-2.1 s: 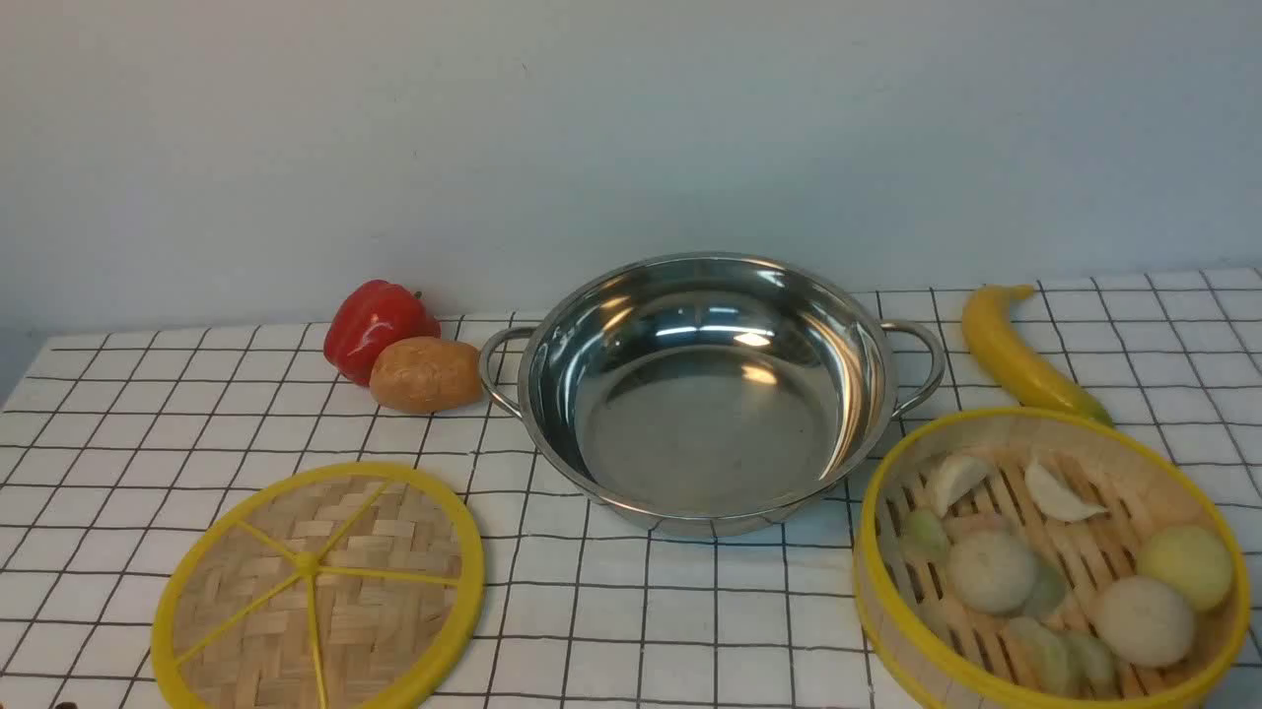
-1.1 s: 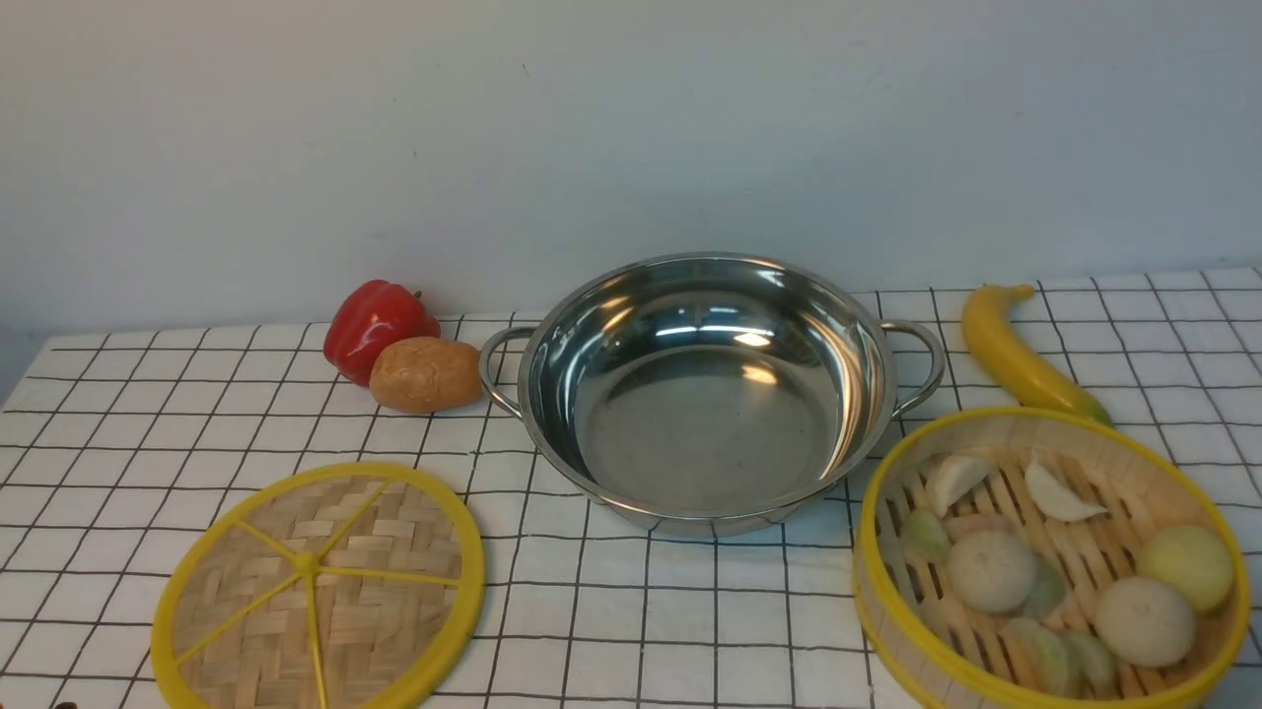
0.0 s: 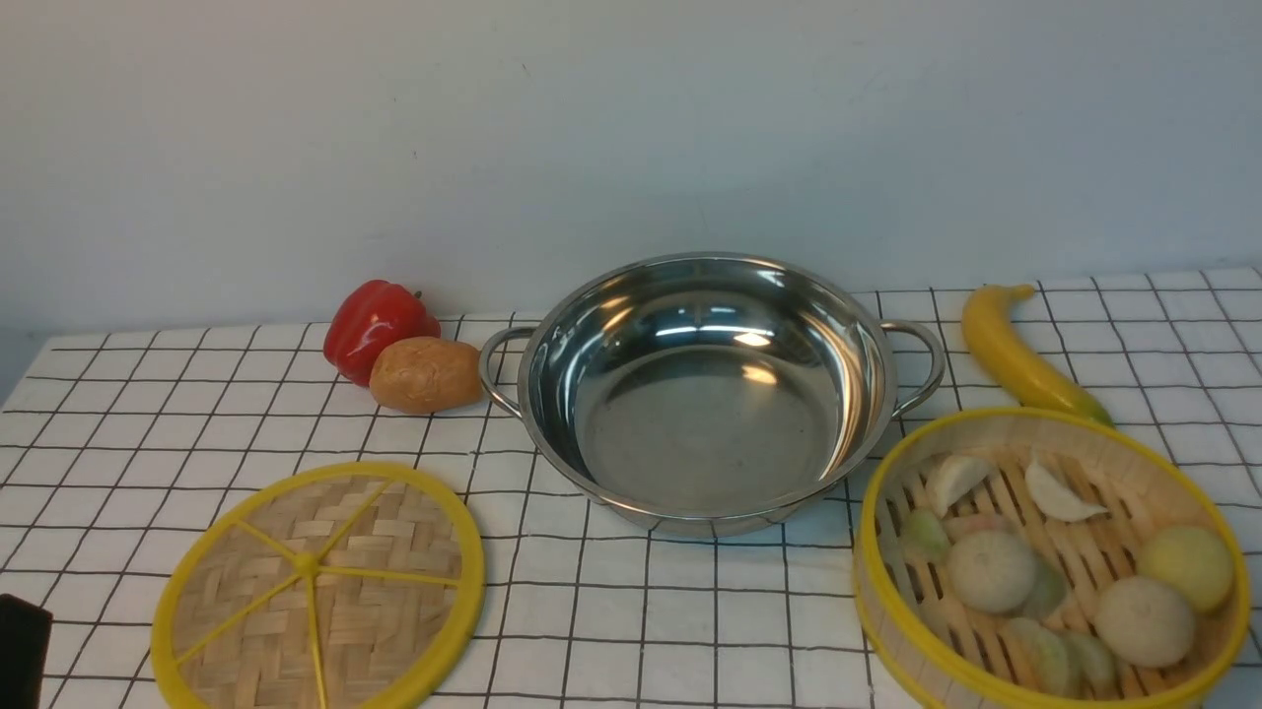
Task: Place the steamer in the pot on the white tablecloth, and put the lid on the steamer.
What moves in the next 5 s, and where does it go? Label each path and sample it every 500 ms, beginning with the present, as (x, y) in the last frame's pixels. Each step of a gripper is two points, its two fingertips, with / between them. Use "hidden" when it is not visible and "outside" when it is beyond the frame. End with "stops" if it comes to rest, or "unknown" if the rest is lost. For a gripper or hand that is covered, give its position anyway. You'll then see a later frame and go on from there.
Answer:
bamboo steamer with buns and dumplings: (1051, 571) (1051, 571) (1051, 571) (1051, 571) (1051, 571) (1051, 571) (1079, 574) (1078, 558) (921, 443) (722, 329) (712, 370)
robot's left gripper: outside/(30, 617) outside outside (86, 526)/(143, 525) (225, 584)/(269, 590) (228, 583)/(272, 589) (229, 583)/(273, 589) (229, 583)/(273, 589) (230, 583)/(274, 589) (233, 573)/(277, 579) (247, 573)/(291, 577)
robot's right gripper: outside outside outside outside (1208, 476)/(1250, 469) (1170, 497)/(1207, 490) (1227, 536)/(1238, 534) outside (1070, 383)/(1080, 383) (838, 270)/(846, 270) (843, 339)/(851, 338)

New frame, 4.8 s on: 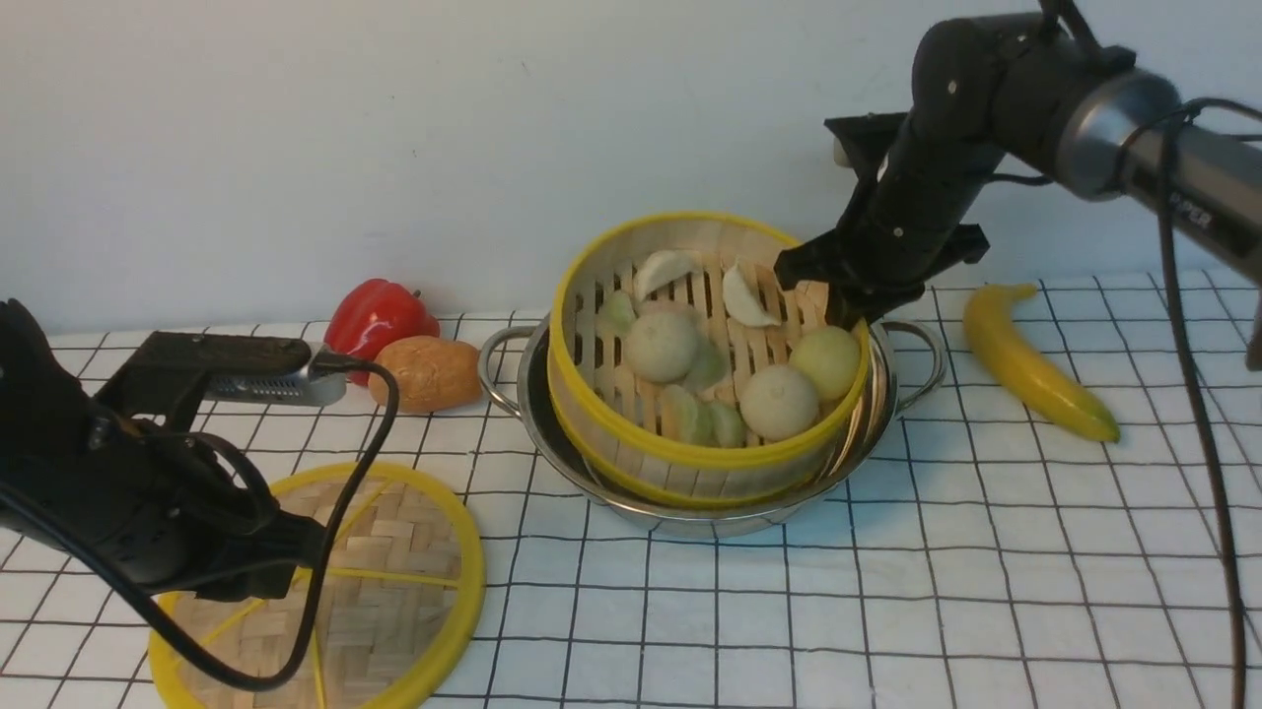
bamboo steamer with buns and dumplings: (710, 362) (715, 380) (709, 390) stops
woven lid with yellow rim: (318, 595) (318, 595) (318, 595) (318, 595) (318, 595) (318, 595) (315, 594) (286, 527) (520, 365) (702, 333) (708, 353)
robot's left gripper: (240, 573)/(283, 578) (248, 572)/(292, 576) (249, 567)/(293, 572) (264, 508)/(307, 511) (285, 548)/(325, 552) (277, 523)/(316, 528) (292, 561)/(330, 566) (253, 541)/(274, 545) (524, 246)/(544, 251) (702, 301)/(719, 308) (693, 317)/(710, 325)
robot's right gripper: (838, 323)/(846, 323) (841, 355)/(848, 354) (818, 350)/(855, 347) (841, 193)/(901, 186) outside outside outside outside outside outside outside

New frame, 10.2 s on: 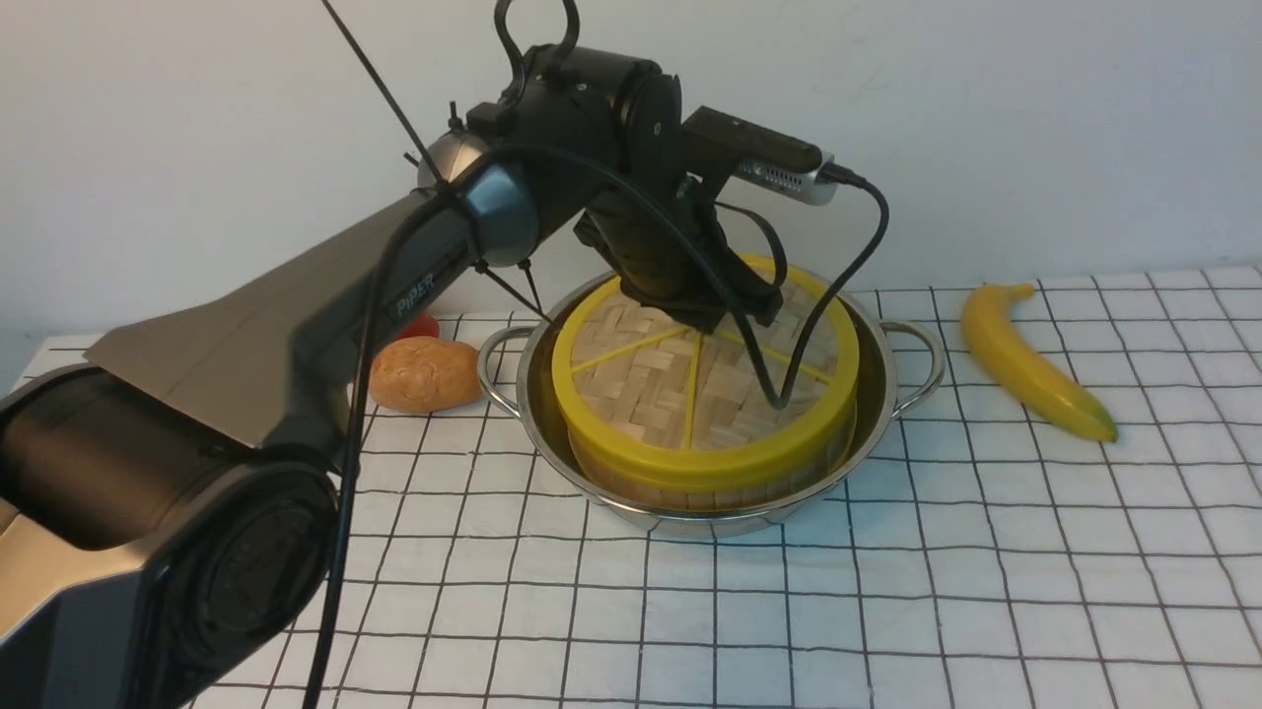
robot's left gripper: (693, 312)/(714, 322) (669, 248)/(725, 275) outside outside (115, 306)/(115, 306) (148, 522)/(153, 524) (97, 508)/(107, 513) (30, 683)/(54, 683) outside/(27, 696) stops

